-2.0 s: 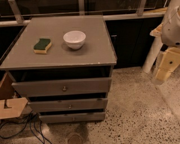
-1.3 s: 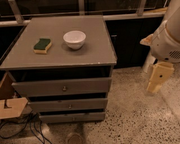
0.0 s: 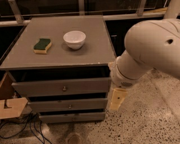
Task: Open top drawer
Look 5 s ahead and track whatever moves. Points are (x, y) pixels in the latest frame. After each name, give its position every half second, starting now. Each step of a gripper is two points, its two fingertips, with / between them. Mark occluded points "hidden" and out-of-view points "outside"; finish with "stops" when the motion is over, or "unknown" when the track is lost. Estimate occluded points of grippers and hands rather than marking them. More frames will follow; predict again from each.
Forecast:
robot gripper: (109, 65)/(112, 111) (106, 69)/(108, 115) (101, 72)/(103, 117) (96, 72)/(98, 113) (93, 75)/(94, 114) (89, 75)/(91, 113) (87, 73)/(89, 109) (85, 71)/(88, 105) (84, 72)/(87, 104) (83, 75)/(86, 106) (82, 76)/(86, 106)

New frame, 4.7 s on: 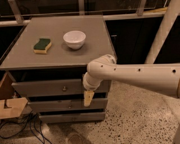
robot gripper: (83, 75)/(86, 106) (82, 76)/(86, 107) (80, 76)/(86, 107) (79, 76)/(85, 107) (78, 77)/(85, 109) (78, 78)/(85, 110) (80, 84)/(90, 117) (83, 89)/(98, 126) (84, 87)/(97, 124) (82, 83)/(93, 117) (81, 79)/(91, 111)

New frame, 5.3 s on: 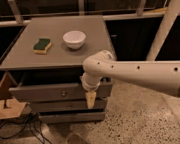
gray wooden drawer: (62, 86) (62, 86) (62, 86) (62, 87) (62, 88) (62, 89) (62, 90) (61, 91) (61, 92) (61, 93) (61, 94)
robot gripper: (80, 77)/(90, 108) (79, 78)/(88, 106) (80, 81)/(86, 102) (81, 87)/(83, 96) (81, 88)/(83, 96) (81, 89)/(83, 97) (82, 91)/(84, 99) (83, 92)/(84, 100) (83, 93)/(85, 102) (84, 95)/(86, 103) (85, 96)/(87, 104)

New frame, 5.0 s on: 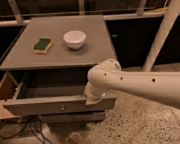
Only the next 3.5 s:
gray wooden drawer: (61, 94) (60, 95) (60, 95) (60, 95) (60, 96) (60, 96) (60, 97) (60, 98)
robot gripper: (85, 96)/(87, 104) (86, 97)/(88, 106) (86, 97)/(88, 106) (86, 98)/(88, 107) (87, 99)/(89, 108) (87, 99)/(89, 109) (87, 99)/(90, 110) (87, 91)/(95, 120)

